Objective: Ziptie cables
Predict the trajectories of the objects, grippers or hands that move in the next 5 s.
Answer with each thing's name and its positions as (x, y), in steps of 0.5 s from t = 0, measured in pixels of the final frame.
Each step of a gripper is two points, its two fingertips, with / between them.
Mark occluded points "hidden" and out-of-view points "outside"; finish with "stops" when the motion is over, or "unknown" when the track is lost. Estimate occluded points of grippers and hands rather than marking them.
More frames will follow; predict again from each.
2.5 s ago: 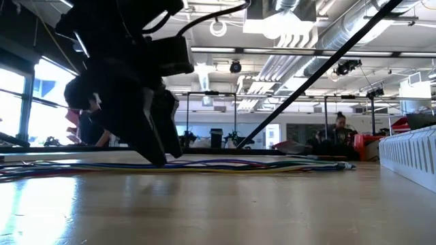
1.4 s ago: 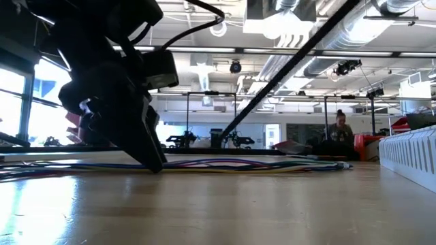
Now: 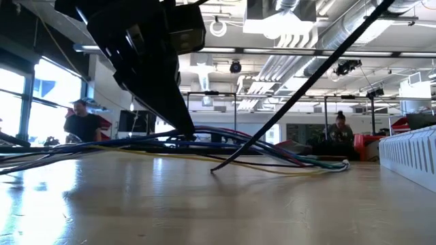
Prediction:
black zip tie: (305, 87) (287, 133) (258, 152) (251, 145) (255, 147) (245, 150) (196, 149) (170, 148) (165, 150) stops
bundle of multicoloured cables: (174, 150) (172, 162) (172, 169) stops
robot's left gripper: (192, 132)/(192, 132) (195, 128)/(193, 125) (224, 95)/(222, 88) (255, 123)/(255, 120) (284, 126)/(293, 125) (274, 141)/(274, 141) (203, 138)/(203, 138) (184, 150)/(184, 150) (181, 160)/(181, 160) stops
robot's right gripper: outside (336, 108)/(336, 108) (271, 91)/(271, 91) (286, 92)/(286, 92) (291, 94)/(291, 94) (301, 92)/(293, 100) (235, 118)/(233, 118) (197, 145)/(205, 152) (159, 155)/(168, 164) (158, 158)/(169, 167) (160, 165)/(161, 165)

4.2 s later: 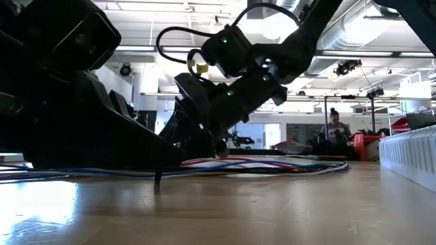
black zip tie: (164, 151) (164, 151) (165, 145) (170, 139) (178, 137) (172, 134) (165, 132) (161, 132) (157, 132) (152, 132) (150, 134)
robot's left gripper: (180, 161)/(180, 161) (180, 162)/(180, 162) (176, 149)/(176, 149) (181, 120)/(181, 120) (195, 120)/(195, 120) (197, 118)/(197, 117) (208, 116)/(208, 113) (182, 90)/(182, 90) (178, 101)/(178, 101) (178, 101)/(178, 101) (186, 118)/(186, 118)
robot's right gripper: (157, 156)/(171, 167) (156, 163)/(163, 168) (169, 148)/(169, 148) (187, 109)/(187, 109) (192, 120)/(192, 120) (195, 140)/(195, 140) (197, 143)/(197, 143) (196, 120)/(196, 120) (228, 98)/(229, 98) (210, 23)/(209, 56) (141, 71)/(149, 95)

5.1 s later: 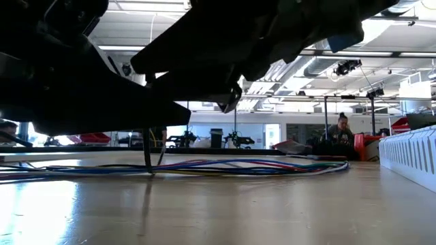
black zip tie: (151, 135) (147, 135) (146, 128) (150, 124) (154, 116) (154, 107) (156, 114) (156, 119) (153, 122) (135, 137) (131, 141)
robot's left gripper: (186, 118)/(186, 118) (185, 119)/(185, 118) (181, 106)/(181, 106) (191, 111)/(191, 111) (187, 112)/(187, 112) (184, 101)/(184, 100) (180, 73)/(180, 73) (175, 71)/(175, 71) (164, 90)/(164, 90) (133, 123)/(133, 123) (128, 129)/(128, 129)
robot's right gripper: (134, 74)/(142, 96) (136, 83)/(136, 84) (144, 61)/(144, 61) (155, 49)/(157, 52) (152, 38)/(158, 44) (152, 34)/(152, 34) (157, 41)/(157, 41) (158, 43)/(158, 43) (166, 14)/(175, 25) (171, 146)/(185, 151) (153, 158)/(163, 166)

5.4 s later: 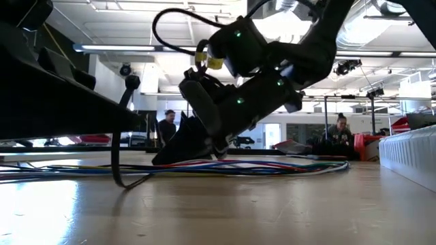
black zip tie: (127, 143) (135, 125) (149, 109) (158, 100) (162, 99) (163, 97) (164, 94) (174, 97) (189, 99) (211, 111) (233, 125)
bundle of multicoloured cables: (172, 169) (172, 169) (172, 160) (172, 157) (172, 157) (172, 155) (172, 155) (172, 158) (173, 160) (176, 166) (177, 171)
robot's left gripper: (130, 125)/(130, 125) (124, 71)/(124, 71) (137, 49)/(137, 49) (149, 35)/(149, 35) (165, 43)/(165, 43) (165, 43)/(165, 43) (166, 49)/(166, 49) (181, 77)/(181, 77) (192, 67)/(192, 67) (217, 86)/(217, 86) (255, 123)/(255, 123)
robot's right gripper: (155, 168)/(156, 168) (156, 130)/(156, 130) (155, 96)/(155, 96) (161, 96)/(161, 96) (161, 95)/(161, 95) (164, 89)/(164, 89) (158, 75)/(158, 75) (151, 61)/(151, 61) (149, 65)/(150, 62) (202, 84)/(200, 62) (301, 123)/(290, 111)

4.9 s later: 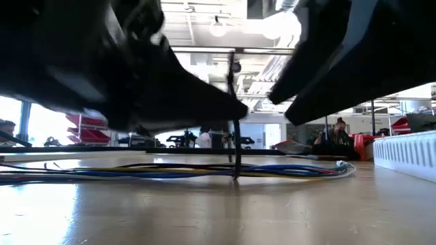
black zip tie: (233, 122) (234, 136) (229, 138) (215, 140) (203, 138) (197, 135) (250, 143) (287, 144) (281, 129) (275, 120) (276, 119)
robot's left gripper: (248, 114)/(248, 114) (256, 142)/(256, 142) (255, 142)/(255, 142) (255, 142)/(255, 142) (232, 150)/(239, 158) (240, 58)/(246, 45) (270, 77)/(277, 71) (252, 107)/(251, 109) (262, 56)/(270, 51) (295, 51)/(294, 41) (316, 49)/(314, 34)
robot's right gripper: (289, 123)/(275, 106) (270, 90)/(277, 94) (244, 110)/(256, 114) (252, 114)/(252, 114) (252, 114)/(252, 114) (250, 106)/(250, 106) (307, 109)/(307, 109) (347, 116)/(347, 116) (316, 63)/(316, 63) (299, 53)/(299, 53) (295, 42)/(295, 42)

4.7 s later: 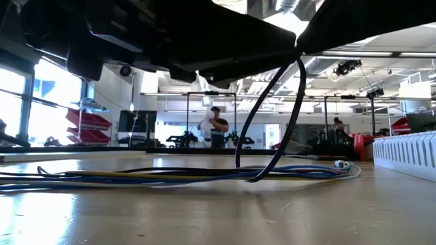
black zip tie: (274, 119) (278, 119) (276, 122) (274, 126) (272, 130) (270, 131) (270, 131) (270, 132) (272, 130) (279, 126) (281, 123)
robot's left gripper: (297, 55)/(295, 42) (322, 58)/(321, 50) (321, 61)/(321, 61) (316, 78)/(316, 78) (313, 85)/(313, 85) (307, 75)/(309, 76) (309, 84)/(309, 82) (308, 84)/(306, 81) (310, 80)/(310, 80) (316, 64)/(315, 62) (329, 63)/(320, 51)
robot's right gripper: (300, 49)/(300, 49) (302, 39)/(302, 39) (348, 73)/(346, 72) (317, 78)/(315, 73) (304, 70)/(304, 70) (312, 76)/(312, 76) (311, 71)/(311, 71) (307, 67)/(307, 67) (326, 67)/(326, 67) (344, 61)/(344, 61) (326, 49)/(326, 49)

